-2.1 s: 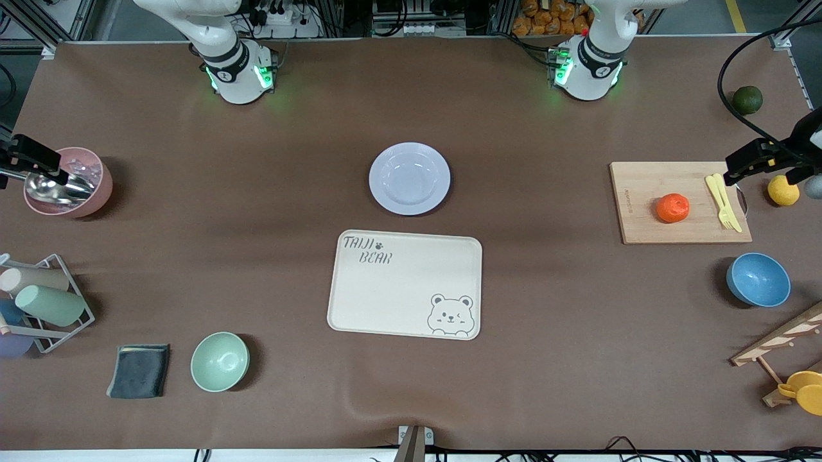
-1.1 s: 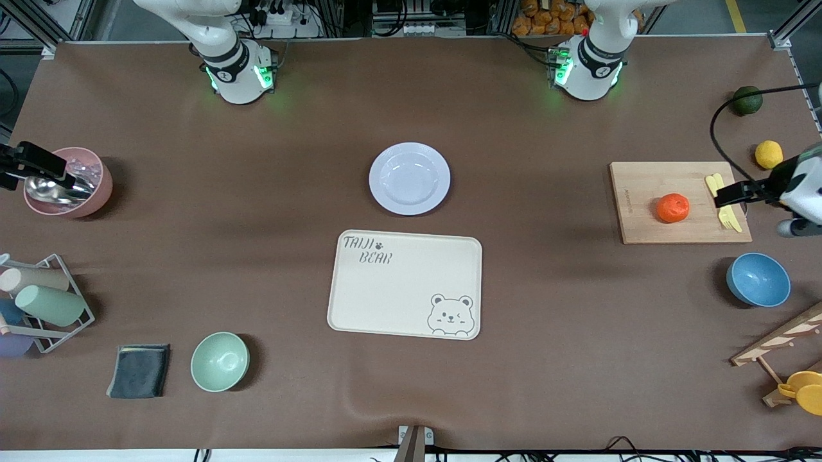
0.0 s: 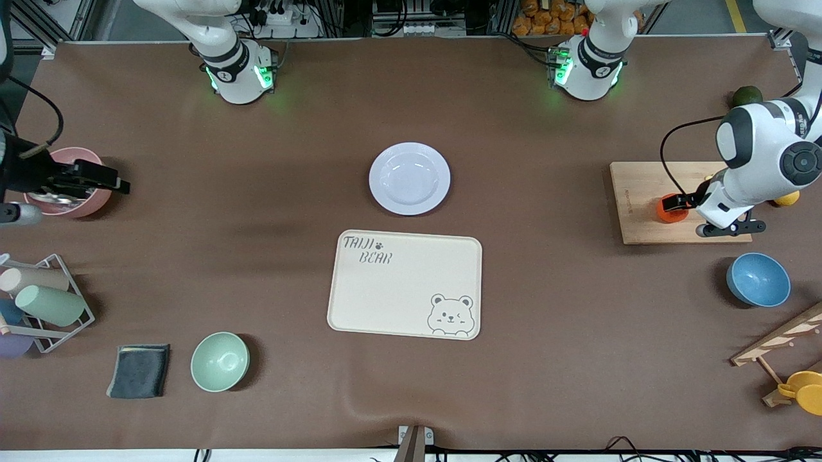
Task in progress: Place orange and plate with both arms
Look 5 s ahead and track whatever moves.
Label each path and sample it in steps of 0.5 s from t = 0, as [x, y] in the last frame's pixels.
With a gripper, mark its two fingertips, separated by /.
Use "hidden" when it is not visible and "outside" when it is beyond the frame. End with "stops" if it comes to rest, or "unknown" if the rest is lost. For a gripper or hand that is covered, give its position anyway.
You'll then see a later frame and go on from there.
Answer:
orange: [673, 208] [673, 208] [670, 208] [663, 212] [624, 215] [546, 205] hidden hidden hidden hidden hidden
robot's left gripper: [668, 208]/[703, 205] [662, 211]/[696, 208] [657, 211]/[688, 208] [661, 216]/[686, 214] [609, 219]/[638, 218] [529, 207]/[558, 203] [484, 198]/[511, 191] [449, 187]/[475, 178] [408, 177]/[431, 167] [397, 178]/[419, 167] [402, 181]/[422, 170]
robot's right gripper: [88, 193]/[128, 189] [131, 194]/[164, 189] [163, 194]/[191, 190] [184, 191]/[206, 188] [212, 196]/[229, 190] [244, 199]/[257, 192] [275, 202]/[288, 194] [284, 204]/[296, 196] [293, 207]/[305, 197] [299, 207]/[311, 197] [301, 207]/[313, 197]

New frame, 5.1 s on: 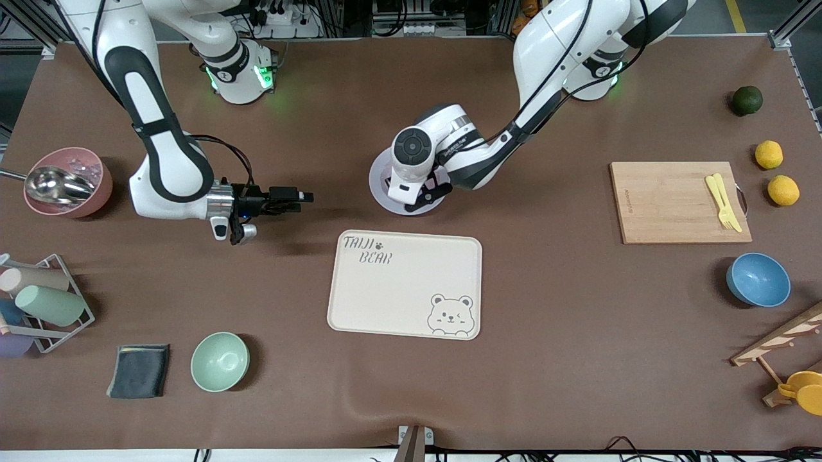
orange: hidden hidden hidden hidden [410, 180] [410, 180] [410, 180] [410, 180] [412, 180] [420, 180] [427, 180]
robot's left gripper: [402, 183]/[422, 173] [401, 187]/[421, 176] [395, 191]/[423, 176] [424, 208]/[455, 188] [537, 217]/[575, 194] [625, 217]/[671, 199] [690, 203]/[743, 192] [712, 192]/[765, 182] [711, 190]/[764, 180] [719, 187]/[773, 178] [721, 186]/[774, 178]
robot's right gripper: [301, 207]/[313, 197] [301, 207]/[313, 198] [301, 207]/[313, 198] [319, 207]/[332, 197] [342, 206]/[354, 196] [355, 202]/[365, 194] [360, 200]/[370, 191] [369, 197]/[379, 188] [372, 196]/[380, 190] [382, 192]/[386, 189] [387, 191]/[387, 191]

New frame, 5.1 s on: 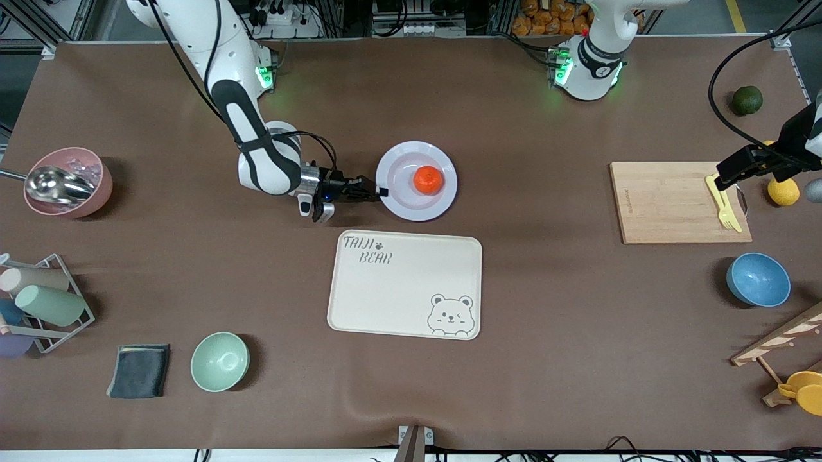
orange: [429, 180] [439, 195] [436, 207] [430, 233] [423, 267] [419, 273] stops
white plate: [416, 181] [428, 187] [427, 197] [421, 222] [415, 254] [412, 262] [411, 266] stops
robot's right gripper: [388, 193]/[388, 192] [398, 195]/[398, 194] [397, 203]/[397, 202] [380, 228]/[380, 228] [379, 259]/[380, 259] [376, 266]/[376, 266] [376, 270]/[377, 270] [375, 273]/[377, 270] [365, 275]/[370, 271] [358, 274]/[364, 270] [340, 268]/[350, 268]

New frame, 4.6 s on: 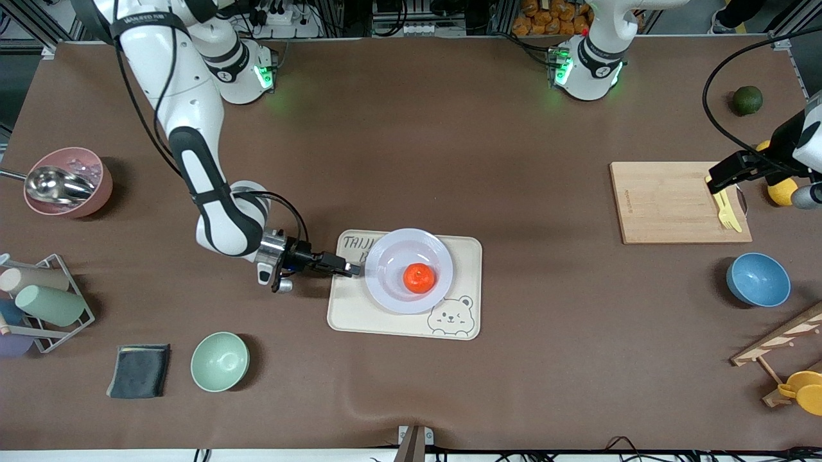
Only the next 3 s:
robot's left gripper: [713, 189]/[766, 181] [705, 188]/[758, 181] [701, 188]/[755, 181] [698, 188]/[752, 182] stops
robot's right gripper: [353, 273]/[359, 271] [330, 266]/[344, 266] [261, 259]/[278, 258] [173, 255]/[201, 255] [98, 221]/[140, 221] [61, 205]/[109, 206] [66, 202]/[115, 202]

